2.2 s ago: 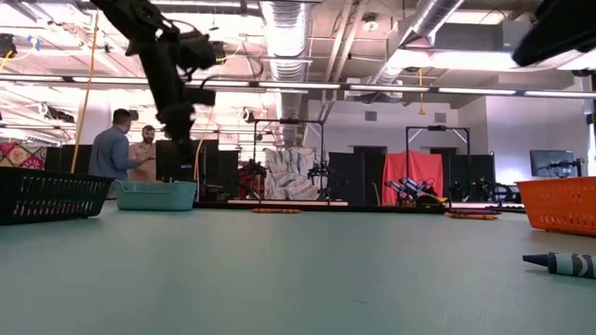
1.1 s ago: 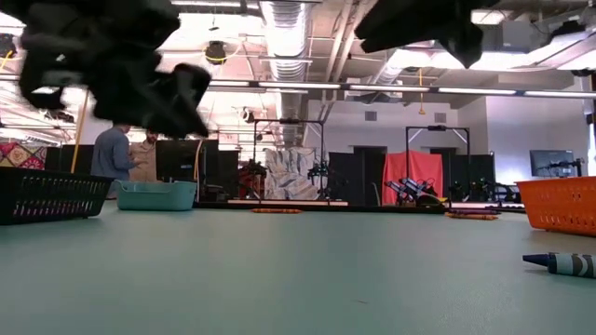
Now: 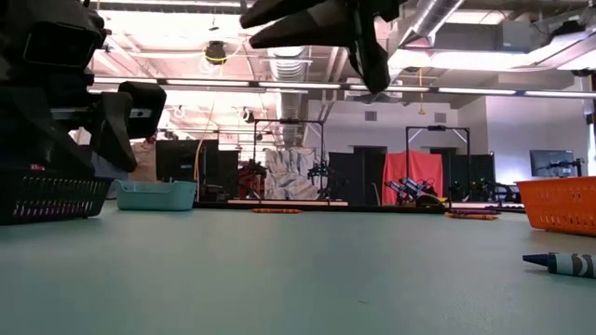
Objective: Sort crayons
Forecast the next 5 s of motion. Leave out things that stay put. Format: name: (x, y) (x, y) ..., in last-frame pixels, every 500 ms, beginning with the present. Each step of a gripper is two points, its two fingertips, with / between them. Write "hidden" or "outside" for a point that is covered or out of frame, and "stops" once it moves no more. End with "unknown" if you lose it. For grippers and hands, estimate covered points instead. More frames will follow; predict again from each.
robot's left gripper: (128, 167)/(93, 174) (99, 217)/(59, 228) (75, 218)/(32, 229) (43, 222)/outside (43, 223)/outside (63, 224)/(16, 233) (71, 218)/(26, 227) (116, 184)/(82, 192) (135, 175)/(107, 180) (139, 175)/(113, 179) (139, 184)/(115, 186)
robot's right gripper: (246, 25)/(253, 40) (244, 65)/(251, 75) (239, 50)/(245, 59) (244, 61)/(250, 70) (244, 65)/(250, 73) (232, 29)/(239, 40) (335, 72)/(340, 87) (586, 134)/(580, 142) (461, 143)/(463, 142) (461, 173)/(463, 172) (450, 188)/(454, 187)

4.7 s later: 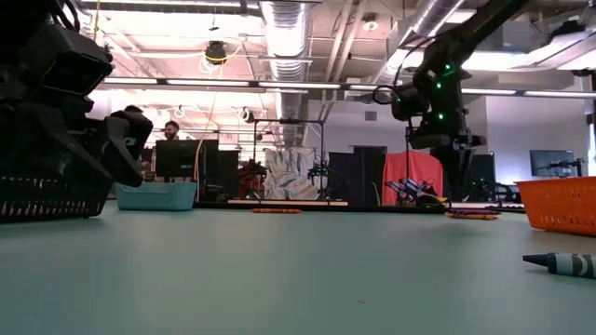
orange crayon: (462, 212) (462, 212) (462, 212) (462, 212) (457, 211) (427, 193) (382, 158) (372, 118) (416, 93) (467, 76) (523, 87)
robot's left gripper: (136, 181)/(109, 184) (155, 176)/(137, 179) (164, 171)/(149, 173) (163, 172)/(148, 173) (162, 172)/(148, 173) (162, 174)/(147, 175) (184, 144)/(176, 147) (203, 133)/(197, 136) (198, 149)/(190, 151) (190, 159)/(180, 159) (187, 159)/(174, 158)
robot's right gripper: (455, 186)/(458, 185) (443, 188)/(446, 188) (448, 213)/(452, 212) (453, 221)/(455, 221) (444, 214)/(445, 214) (424, 194)/(424, 194) (354, 155)/(354, 155) (346, 114)/(346, 114) (387, 95)/(387, 95) (413, 69)/(413, 69) (467, 89)/(467, 89)

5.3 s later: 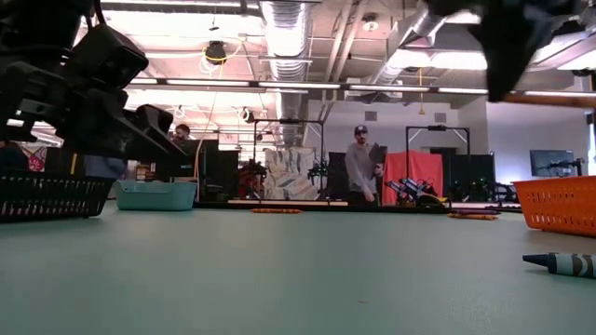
orange crayon: (553, 100) (566, 130) (580, 160) hidden hidden hidden hidden hidden hidden hidden hidden
blue-green crayon: (564, 261) (564, 261) (564, 261) (564, 261) (564, 261) (564, 261) (564, 260) (564, 258) (564, 257) (562, 256) (543, 198)
robot's left gripper: (183, 159)/(168, 158) (174, 169)/(155, 170) (165, 175)/(145, 176) (161, 183)/(140, 184) (154, 186)/(131, 186) (151, 188)/(127, 189) (152, 188)/(130, 188) (152, 189)/(129, 188) (149, 193)/(126, 193) stops
robot's right gripper: (498, 99)/(498, 99) (559, 135)/(559, 135) (567, 163)/(568, 163) (570, 171)/(586, 168) (525, 117)/(540, 123) (578, 80)/(559, 114) outside outside outside outside outside

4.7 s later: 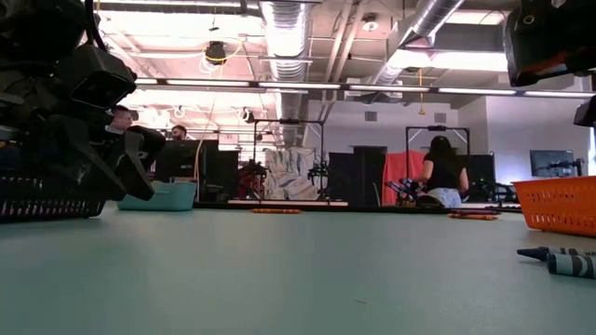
blue-green crayon: (562, 255) (531, 160) (489, 75) (401, 32) (343, 3) hidden hidden hidden hidden (276, 82) (222, 131)
robot's left gripper: (148, 196)/(124, 197) (148, 195)/(124, 196) (153, 193)/(131, 196) (232, 64)/(219, 60) (292, 4)/outside outside outside outside outside (288, 90)/(288, 90) (233, 120)/(233, 120)
robot's right gripper: outside (540, 140)/(540, 140) (481, 81)/(481, 81) (377, 48)/(377, 48) outside outside outside outside outside (372, 88)/(381, 84) (409, 144)/(418, 136)

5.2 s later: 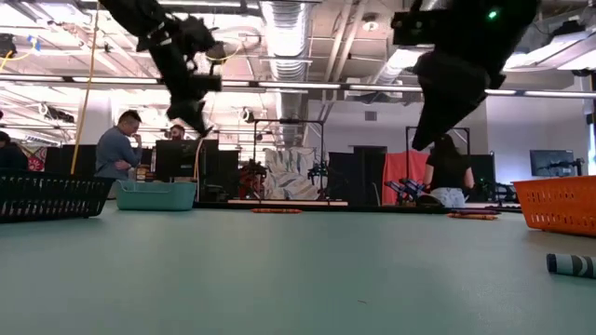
blue-green crayon: (197, 140) (177, 175) (158, 184) hidden hidden hidden hidden hidden hidden hidden hidden
blue-green crayon: (574, 265) (574, 265) (574, 265) (574, 265) (574, 265) (574, 265) (574, 265) (574, 269) (530, 191) (471, 83) hidden
robot's left gripper: (209, 133)/(209, 133) (188, 177)/(188, 177) (168, 182)/(168, 182) (163, 175)/(161, 180) (206, 165)/(205, 166) (253, 143)/(244, 143) (261, 137)/(243, 138) (243, 208)/(217, 214) (286, 203)/(260, 214) (327, 131)/(305, 135) outside
robot's right gripper: (417, 147)/(424, 139) (435, 138)/(442, 133) (442, 137)/(448, 132) (506, 150)/(501, 147) outside/(561, 98) outside/(581, 99) outside outside outside (542, 139)/(542, 139) outside

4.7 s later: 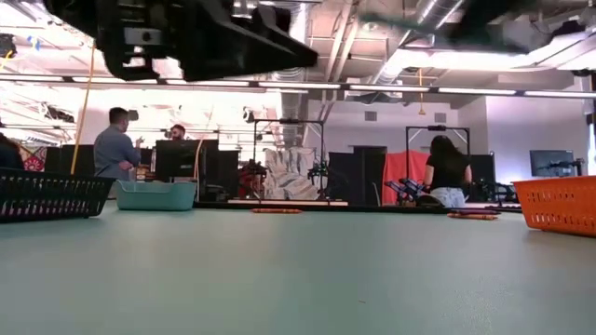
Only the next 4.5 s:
blue-green crayon: (443, 33) hidden hidden hidden hidden (308, 105) (246, 130) (184, 155) (175, 167) (172, 181)
robot's left gripper: (321, 57)/(303, 59) outside outside outside outside (318, 91)/(318, 91) (255, 143)/(255, 144) (195, 155)/(195, 155) (183, 163)/(182, 163) (177, 163)/(174, 166)
robot's right gripper: (455, 40)/(455, 40) outside outside outside outside (361, 64)/(372, 60) (406, 160)/(416, 151) (408, 170)/(418, 163) stops

